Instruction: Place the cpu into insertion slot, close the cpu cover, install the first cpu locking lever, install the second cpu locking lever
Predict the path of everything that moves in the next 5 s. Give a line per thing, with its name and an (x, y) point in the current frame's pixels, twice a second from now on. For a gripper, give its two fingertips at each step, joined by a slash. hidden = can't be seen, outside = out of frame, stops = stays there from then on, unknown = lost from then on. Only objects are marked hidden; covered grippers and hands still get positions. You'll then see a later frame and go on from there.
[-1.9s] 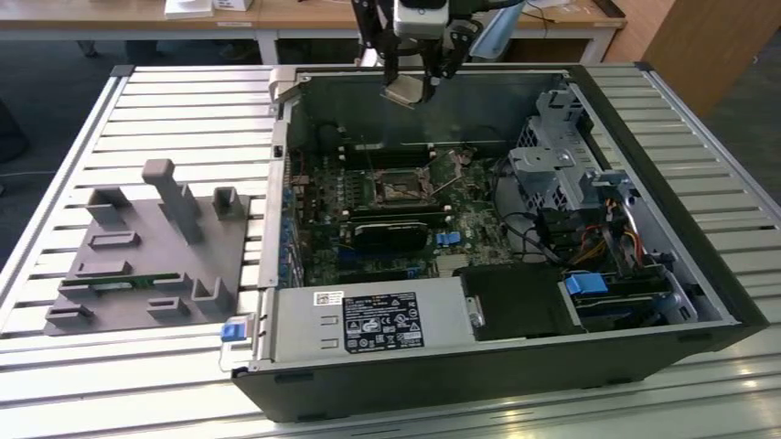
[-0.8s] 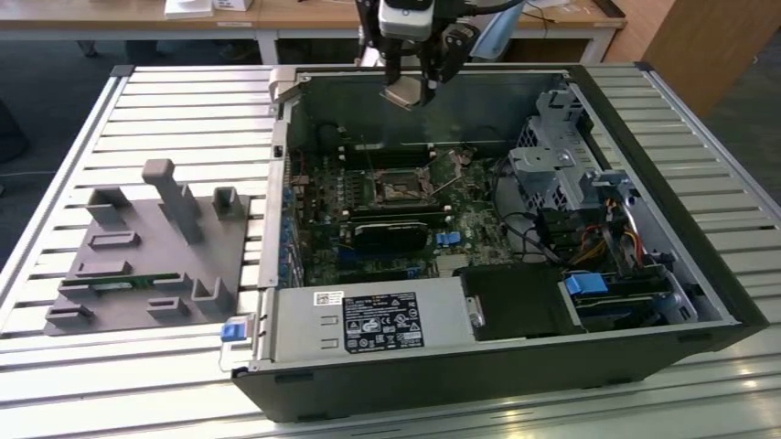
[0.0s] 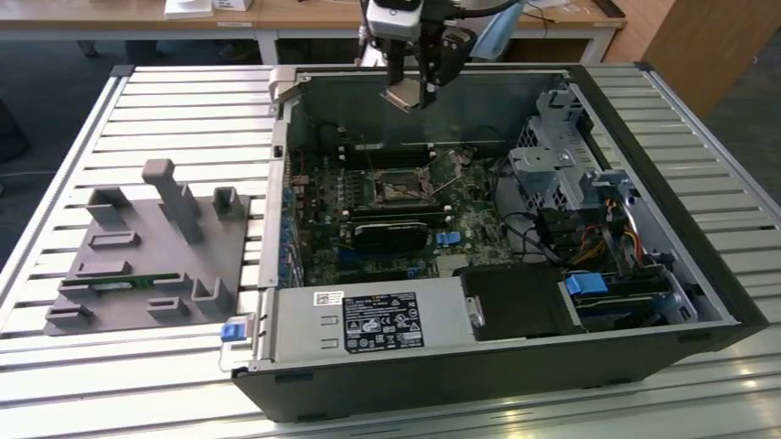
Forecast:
gripper: (424, 115)/(397, 97) (424, 120)/(399, 102) (423, 122)/(400, 103) (422, 126)/(402, 106) (420, 129)/(403, 107) stops

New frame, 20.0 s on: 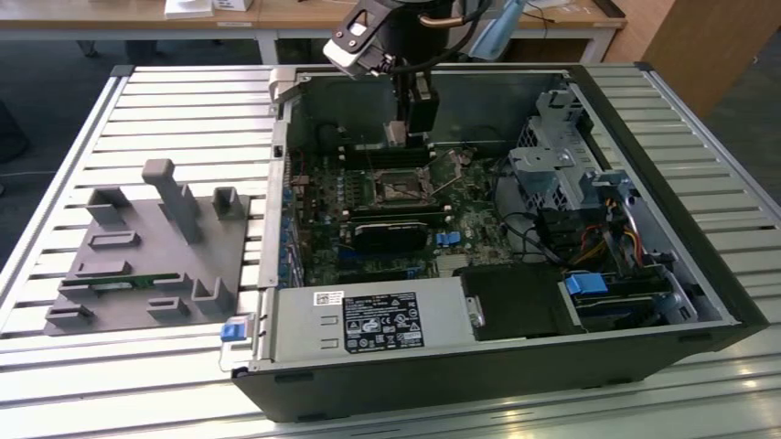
silver CPU chip: (404, 133) (404, 136) (403, 139) (403, 142) (403, 145) (403, 149) (402, 152) (402, 154) (402, 157) (402, 160) (402, 163)
gripper: (412, 156)/(405, 133) (412, 157)/(405, 134) (412, 161)/(405, 138) (411, 165)/(404, 142) (410, 167)/(404, 145) (409, 170)/(403, 148) (409, 173)/(403, 151) (407, 175)/(402, 153) (407, 178)/(402, 156) (406, 183)/(401, 161) (406, 186)/(401, 164)

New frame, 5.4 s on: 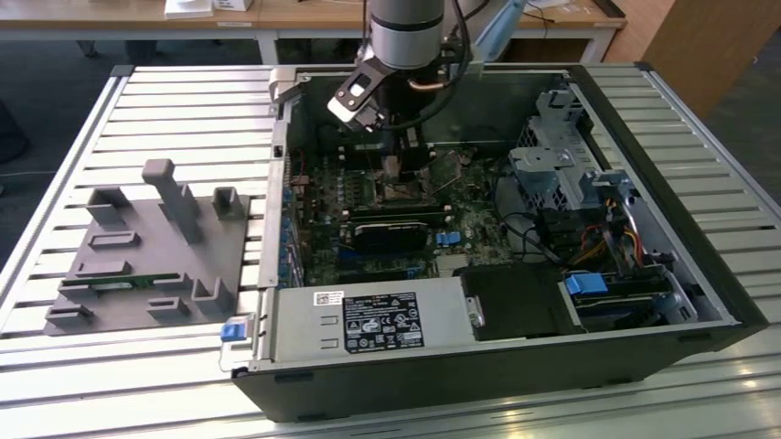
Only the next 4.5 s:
silver CPU chip: (402, 166) (402, 170) (402, 173) (402, 176) (402, 178) (402, 181) stops
gripper: (406, 187)/(401, 165) (405, 190)/(400, 169) (405, 193)/(400, 172) (405, 197)/(400, 175) (405, 199)/(400, 177) stops

